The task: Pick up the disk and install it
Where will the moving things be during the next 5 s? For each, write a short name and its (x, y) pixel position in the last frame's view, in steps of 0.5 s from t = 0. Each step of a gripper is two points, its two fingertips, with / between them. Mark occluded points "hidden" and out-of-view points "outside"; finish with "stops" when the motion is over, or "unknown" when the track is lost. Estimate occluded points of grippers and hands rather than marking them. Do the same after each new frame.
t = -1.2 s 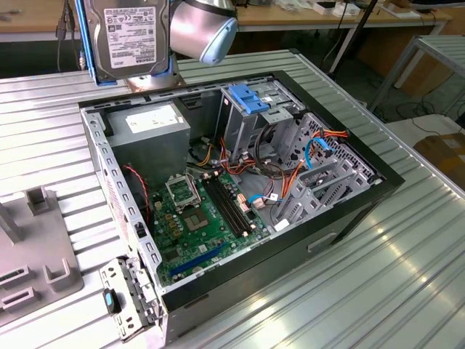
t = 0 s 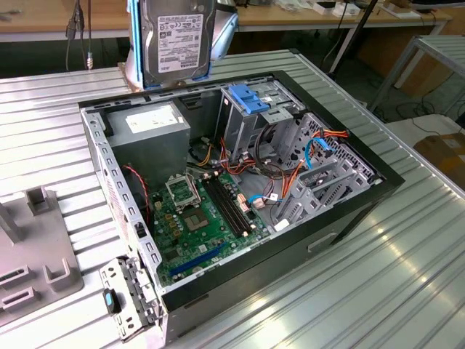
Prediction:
hard disk in blue caddy: (173, 38) (190, 37) (208, 37) (225, 36) (245, 36) (264, 38) (280, 43) (291, 48) (303, 55) (315, 64) (327, 73)
gripper: outside outside outside outside/(226, 0) outside/(244, 0) outside/(267, 3) (272, 3)/(285, 11) (283, 10)/(297, 18) (293, 16)/(307, 25) (304, 24)/(320, 33) (322, 36)/(338, 45)

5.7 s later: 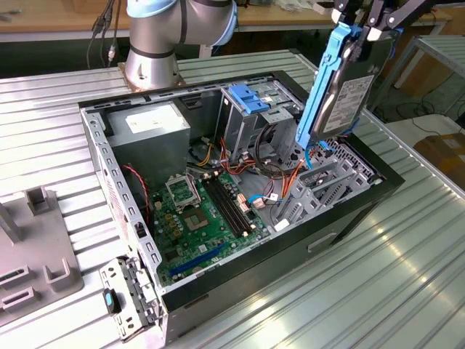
hard disk in blue caddy: (344, 86) (351, 96) (352, 104) (351, 110) (350, 117) (348, 124) (346, 131) (344, 137) stops
gripper: (342, 50)/(360, 60) (349, 55)/(367, 65) (353, 65)/(371, 75) (352, 72)/(370, 83) (351, 81)/(368, 91) (349, 91)/(365, 101) (345, 98)/(360, 108) (343, 103)/(358, 113) (340, 108)/(355, 119) stops

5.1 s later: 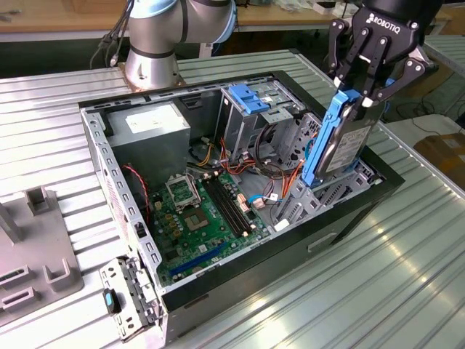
hard disk in blue caddy: (342, 140) (342, 140) (342, 140) (342, 141) (340, 143) (337, 149) (334, 156) (331, 161) (327, 169) (325, 175) (324, 179)
gripper: (341, 106)/(356, 117) (341, 106)/(355, 116) (341, 107)/(356, 117) (341, 108)/(356, 118) (339, 111)/(353, 122) (336, 118)/(350, 129) (332, 128)/(346, 139) (330, 135)/(343, 146) (327, 146)/(339, 157) (325, 156)/(337, 167) (324, 159)/(336, 170)

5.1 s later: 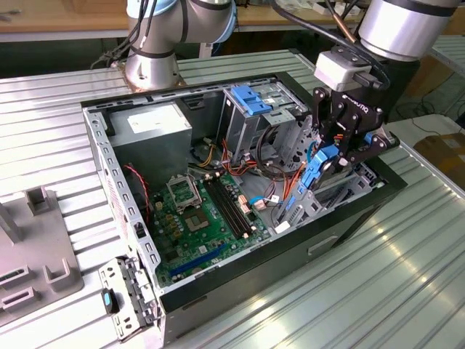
hard disk in blue caddy: (324, 180) (321, 185) (320, 187) (318, 191) (315, 195) stops
gripper: (324, 159)/(336, 170) (320, 165)/(332, 176) (319, 167)/(331, 178) (318, 165)/(333, 180) (319, 163)/(335, 178) (332, 142)/(350, 158) (333, 140)/(351, 156) (338, 135)/(356, 150) (338, 133)/(357, 149) (336, 138)/(354, 153) (334, 140)/(352, 155)

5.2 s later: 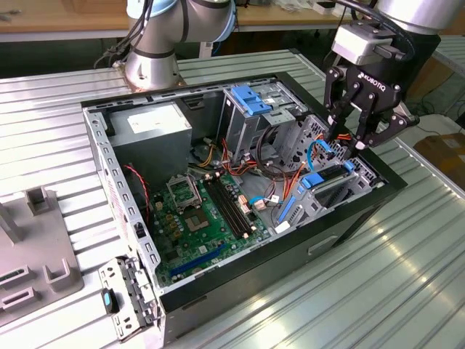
gripper: (334, 140)/(352, 155) (334, 140)/(352, 155) (339, 138)/(356, 153) (339, 136)/(355, 150) (334, 142)/(350, 155) (333, 143)/(349, 157) (333, 143)/(349, 157) (333, 143)/(348, 157) (331, 146)/(346, 160) (331, 146)/(346, 160) (327, 143)/(342, 157)

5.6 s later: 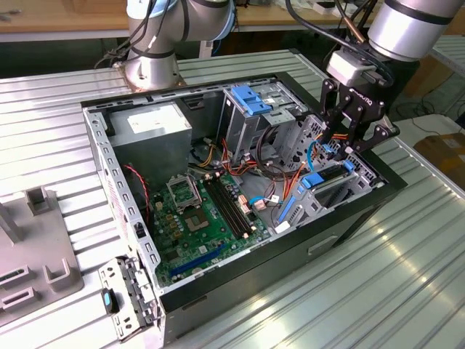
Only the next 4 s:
gripper: (327, 142)/(342, 157) (329, 144)/(340, 156) (332, 149)/(335, 152) (333, 149)/(335, 151) (332, 149)/(335, 151) (334, 148)/(337, 150) (333, 149)/(336, 152) (336, 154)/(339, 157) (336, 157)/(338, 159)

